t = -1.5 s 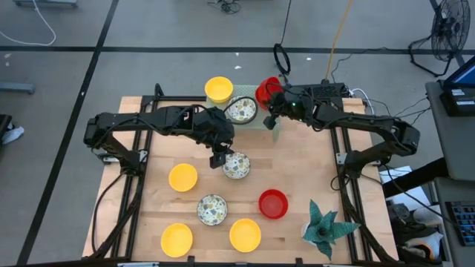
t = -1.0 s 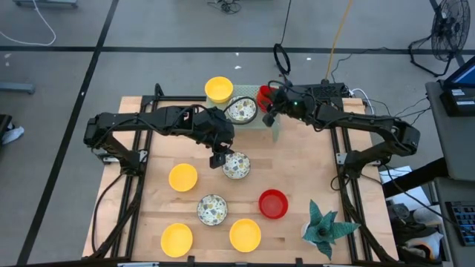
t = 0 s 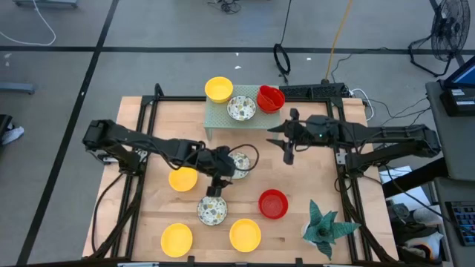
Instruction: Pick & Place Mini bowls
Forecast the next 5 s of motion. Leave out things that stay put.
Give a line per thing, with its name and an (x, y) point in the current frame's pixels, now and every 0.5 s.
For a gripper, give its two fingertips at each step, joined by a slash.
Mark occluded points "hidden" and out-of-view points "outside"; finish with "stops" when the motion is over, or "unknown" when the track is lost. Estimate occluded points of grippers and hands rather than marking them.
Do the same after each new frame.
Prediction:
floral patterned bowl: (236, 165) (237, 165) (237, 165) (237, 165) (234, 156) (238, 134) (238, 111) (238, 103) (237, 99) (237, 103) (238, 103)
robot's left gripper: (235, 172)/(233, 183) (235, 168)/(233, 180) (231, 169)/(229, 180) (231, 171)/(229, 178) (235, 177)/(235, 178) (244, 154)/(244, 154) (241, 122)/(241, 122) (241, 120)/(241, 120) (239, 114)/(239, 115) stops
robot's right gripper: (266, 138)/(268, 130) (266, 141)/(268, 133) (266, 141)/(268, 133) (266, 141)/(268, 133) (266, 141)/(268, 133) (273, 129)/(276, 121) (275, 125)/(279, 118) (275, 126)/(278, 119) stops

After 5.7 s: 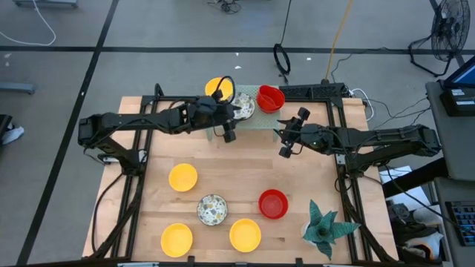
yellow bowl: (183, 177) (183, 177) (183, 177) hidden hidden (200, 165) (207, 130) (214, 95) (217, 82) stops
robot's left gripper: (242, 108)/(245, 117) (210, 166)/(212, 173) (187, 184)/(191, 190) (190, 184)/(193, 190) (194, 181)/(194, 181) (206, 179)/(207, 179) (225, 149)/(225, 150) (223, 99)/(224, 99) (226, 92)/(227, 92) (226, 94)/(226, 95) (223, 93)/(224, 95)

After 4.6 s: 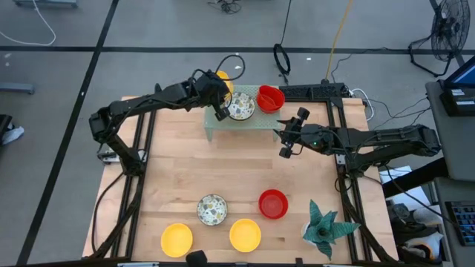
yellow bowl: (177, 240) (177, 240) (177, 240) (177, 240) (177, 240) (177, 240) (177, 240) (179, 241) (188, 243) (193, 243) (193, 243)
robot's left gripper: (225, 96)/(225, 96) (223, 93)/(224, 95) (223, 90)/(226, 96) (227, 111)/(231, 119) (201, 183)/(204, 190) (189, 225)/(195, 231) (165, 220)/(171, 229) (166, 220)/(171, 229) (167, 227)/(172, 236) (180, 230)/(184, 239) (184, 224)/(189, 232)

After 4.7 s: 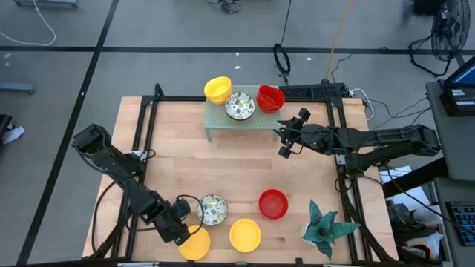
yellow bowl: (194, 243) (192, 244) (190, 245) (191, 238) (205, 177) (212, 97) (219, 82) (216, 86) (214, 88) (214, 89) (217, 91)
robot's left gripper: (182, 226)/(187, 234) (182, 226)/(187, 234) (185, 235)/(186, 236) (188, 228)/(188, 228) (201, 168)/(201, 169) (201, 90)/(202, 90) (210, 71)/(210, 72) (202, 76)/(203, 77) (205, 80)/(206, 80) (204, 73)/(211, 77) (196, 64)/(204, 68)

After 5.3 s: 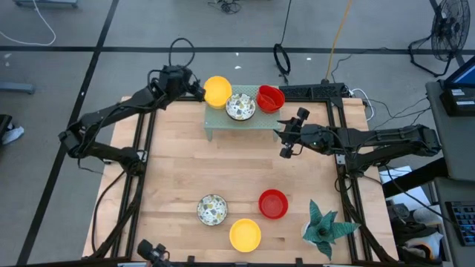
floral patterned bowl: (212, 210) (212, 210) (212, 210) (212, 210) (212, 210) (212, 207) (213, 204) (213, 200) (225, 157) (233, 111) (236, 105)
robot's left gripper: (191, 74)/(199, 79) (200, 76)/(207, 82) (207, 73)/(213, 79) (221, 125)/(223, 132) (219, 187)/(216, 197) (210, 215)/(207, 226) (208, 217)/(206, 228) (212, 216)/(212, 217) (230, 171)/(230, 172) (239, 124)/(239, 125) (240, 115)/(240, 117)
robot's right gripper: (274, 128)/(277, 121) (274, 128)/(277, 121) (274, 129)/(277, 122) (275, 133)/(278, 126) (263, 162)/(263, 154) (260, 186)/(259, 177) (264, 203)/(263, 194) (264, 200)/(263, 191) (264, 200)/(263, 191) (264, 199)/(263, 190) (260, 183)/(259, 175)

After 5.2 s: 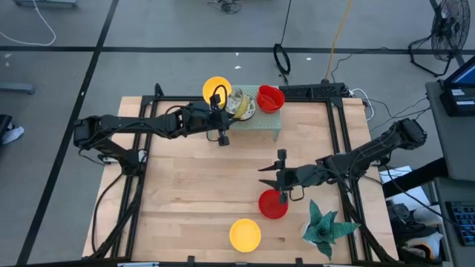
red bowl: (273, 204) (273, 204) (273, 204) (273, 204) (273, 204) (273, 204) (273, 201) (273, 196) (272, 185) (282, 122) (278, 92)
robot's left gripper: (240, 116)/(240, 117) (240, 114)/(240, 115) (243, 114)/(243, 116) (242, 107)/(244, 114) (242, 116)/(245, 126) (241, 150)/(243, 161) (240, 164)/(241, 175) stops
robot's right gripper: (259, 179)/(259, 171) (258, 178)/(258, 170) (259, 178)/(259, 170) (259, 179)/(259, 171) (261, 178)/(261, 170) (278, 202)/(278, 194) (277, 221)/(275, 214) (276, 217)/(274, 210) (271, 206)/(271, 206) (276, 135)/(276, 135) (268, 102)/(268, 102)

